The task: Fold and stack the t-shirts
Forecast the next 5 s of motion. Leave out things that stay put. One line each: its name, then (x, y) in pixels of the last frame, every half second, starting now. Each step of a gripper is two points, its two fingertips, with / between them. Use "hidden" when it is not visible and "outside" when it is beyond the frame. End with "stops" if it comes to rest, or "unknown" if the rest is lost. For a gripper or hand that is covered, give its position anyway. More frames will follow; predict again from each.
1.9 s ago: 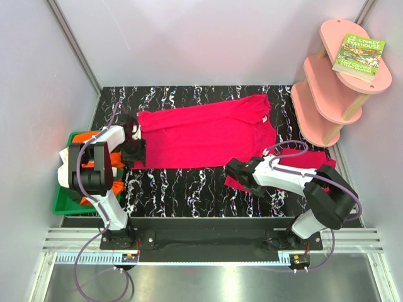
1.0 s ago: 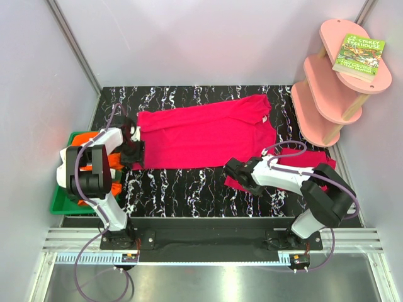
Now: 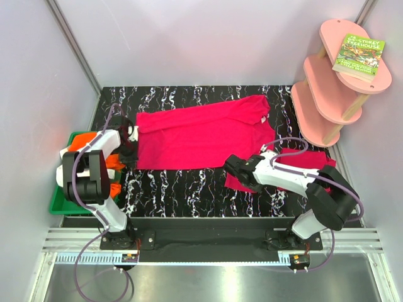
bright red t-shirt: (208, 138) (208, 138) (208, 135) (207, 130) (207, 126) stops
robot's left gripper: (136, 167)/(136, 167) (136, 164)/(136, 164) (133, 149)/(133, 149) (132, 141)/(132, 141) (133, 129)/(133, 129) (136, 124)/(136, 124) (139, 122)/(139, 122) (138, 124)/(138, 124) (137, 124)/(137, 124) (126, 121)/(144, 120) (140, 127)/(158, 128)
robot's right gripper: (257, 184)/(257, 184) (259, 178)/(259, 178) (271, 162)/(271, 162) (277, 145)/(277, 145) (276, 117)/(276, 117) (271, 108)/(271, 108) (269, 105)/(269, 105) (266, 102)/(266, 102) (267, 102)/(267, 102) (259, 97)/(269, 101) (254, 114)/(256, 115)

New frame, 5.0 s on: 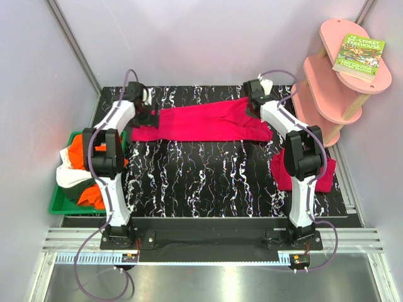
robot's left gripper: (140, 127)/(158, 128) (146, 136)/(162, 137) (146, 139)/(162, 140) (146, 141)/(162, 141) (146, 142)/(162, 143) (146, 142)/(162, 143) (146, 142)/(162, 143) (148, 143)/(164, 144) (148, 143)/(164, 144) (146, 145)/(162, 147) (140, 147)/(156, 148)
robot's right gripper: (254, 114)/(256, 115) (247, 123)/(254, 125) (241, 123)/(248, 125) (243, 123)/(243, 123) (239, 104)/(239, 104) (235, 100)/(235, 100) (228, 102)/(230, 102) (224, 94)/(240, 99) (238, 112)/(243, 114) (243, 123)/(249, 125) (248, 128)/(257, 131)

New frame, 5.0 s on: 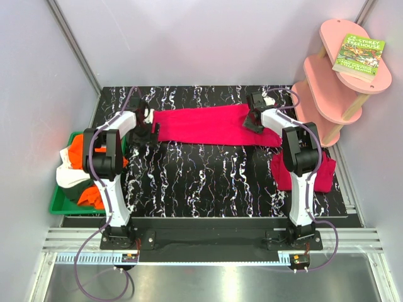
bright red t-shirt: (212, 125) (212, 125) (212, 125) (207, 128) (199, 134) (197, 135) (196, 135) (195, 136) (192, 138) (193, 141) (198, 148)
robot's left gripper: (140, 147)/(156, 148) (142, 120)/(158, 120) (151, 125)/(165, 126) (147, 131)/(161, 133) (139, 150)/(153, 154) (138, 162)/(151, 168) (147, 147)/(160, 154) (153, 148)/(154, 148) (150, 153)/(150, 153) (152, 161)/(152, 161) (164, 180)/(164, 180)
robot's right gripper: (249, 128)/(257, 131) (242, 116)/(253, 120) (237, 138)/(247, 140) (235, 141)/(245, 144) (238, 137)/(248, 141) (239, 122)/(249, 126) (235, 113)/(246, 117) (229, 111)/(229, 111) (233, 124)/(233, 124) stops

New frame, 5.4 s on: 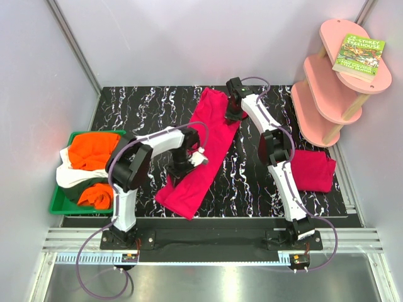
robot's left gripper: (176, 187)/(176, 187) (193, 196)/(193, 196) (179, 173)/(179, 173) (186, 172)/(188, 174) (158, 152)/(162, 153) (152, 171)/(154, 172) (152, 174)/(153, 174) (157, 189)/(157, 189) (170, 199)/(171, 200) (187, 197)/(187, 198) (183, 180)/(184, 182)
robot's right gripper: (228, 124)/(228, 124) (225, 126)/(225, 126) (228, 124)/(228, 124) (226, 129)/(230, 130) (232, 134)/(238, 136) (239, 127)/(240, 127) (252, 129)/(252, 129) (245, 121)/(245, 121) (237, 118)/(237, 118) (228, 116)/(228, 116) (231, 114)/(238, 117)

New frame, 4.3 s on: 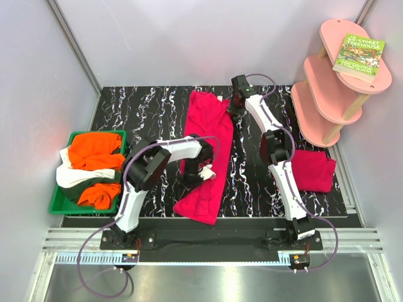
bright red t-shirt: (206, 155) (206, 155) (206, 155) (206, 155) (206, 155) (206, 155) (205, 157) (210, 153) (215, 148) stops
robot's left gripper: (181, 200)/(181, 201) (188, 192)/(189, 193) (164, 145)/(169, 148) (180, 141)/(182, 142) (182, 143)/(186, 144) (180, 143)/(184, 144) (185, 127)/(189, 128) (186, 140)/(190, 140) (189, 136)/(193, 137) (182, 133)/(186, 133) (178, 145)/(180, 146)
robot's right gripper: (230, 116)/(230, 116) (230, 116)/(231, 117) (235, 111)/(243, 113) (223, 163)/(223, 163) (216, 182)/(217, 182) (218, 164)/(220, 165) (229, 128)/(230, 129) (225, 131)/(226, 131) (230, 118)/(232, 119) (231, 116)/(237, 118) (230, 128)/(242, 130)

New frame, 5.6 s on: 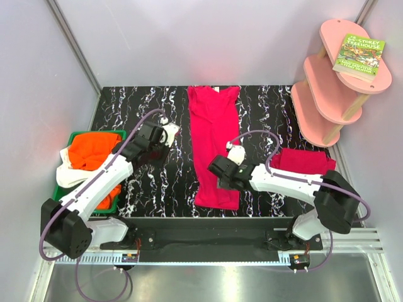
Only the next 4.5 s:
robot's left gripper: (163, 160)/(165, 161) (161, 161)/(163, 162) (162, 162)/(164, 164) (161, 162)/(163, 163) (161, 163)/(164, 165) (162, 164)/(165, 166) (161, 164)/(164, 166) (160, 165)/(164, 167) (160, 165)/(164, 167) (176, 171)/(179, 173)
robot's right gripper: (222, 183)/(233, 183) (223, 192)/(232, 194) (229, 196)/(229, 196) (216, 193)/(216, 193) (206, 195)/(209, 195) (206, 176)/(216, 178) (212, 183)/(212, 183) (206, 190)/(207, 190) (215, 142)/(224, 143) (231, 168)/(237, 168)

